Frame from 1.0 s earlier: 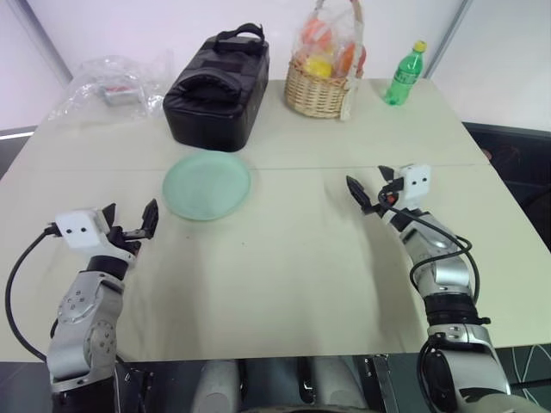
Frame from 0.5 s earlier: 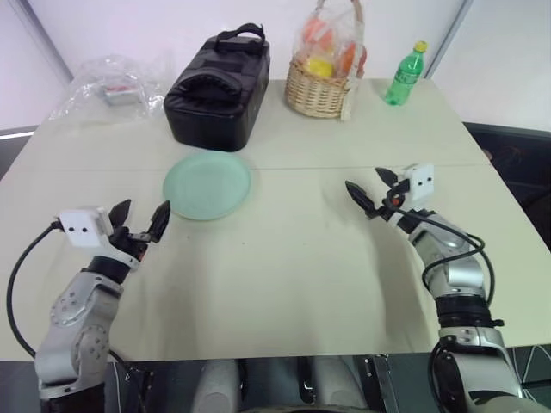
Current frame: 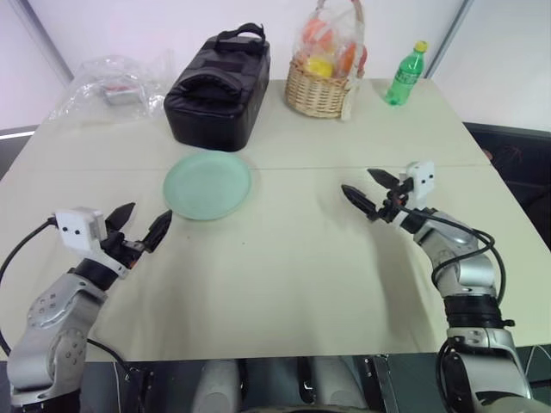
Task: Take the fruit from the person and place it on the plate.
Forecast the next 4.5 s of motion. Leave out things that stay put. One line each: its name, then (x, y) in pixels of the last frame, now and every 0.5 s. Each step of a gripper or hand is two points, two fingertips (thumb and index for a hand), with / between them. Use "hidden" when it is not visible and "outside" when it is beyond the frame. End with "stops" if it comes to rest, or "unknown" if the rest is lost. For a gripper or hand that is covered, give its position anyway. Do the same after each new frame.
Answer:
green apple: hidden hidden (511, 67) (326, 90) (322, 103) (322, 102) (323, 100) (323, 100) (323, 101) (232, 147)
left gripper: (135, 202)/(171, 210) (134, 200)/(170, 207) (133, 197)/(170, 205) (131, 184)/(169, 194) (156, 176)/(187, 203) (158, 166)/(187, 197) (164, 168)/(192, 198) (164, 176)/(193, 205) (163, 175)/(192, 203) (102, 199)/(142, 209)
right gripper: (341, 185)/(367, 169) (340, 187)/(367, 171) (339, 187)/(366, 171) (338, 187)/(365, 171) (346, 177)/(374, 167) (325, 136)/(355, 136) (309, 124)/(341, 124) (305, 102)/(336, 104) (306, 102)/(334, 104) (220, 159)/(238, 143)
person's hand: outside outside (538, 65)/(480, 81) (341, 79)/(297, 82) (334, 94)/(291, 93) (337, 94)/(289, 92) (339, 94)/(286, 91) (345, 99)/(282, 89) (348, 97)/(282, 88) (498, 158)/(485, 153)

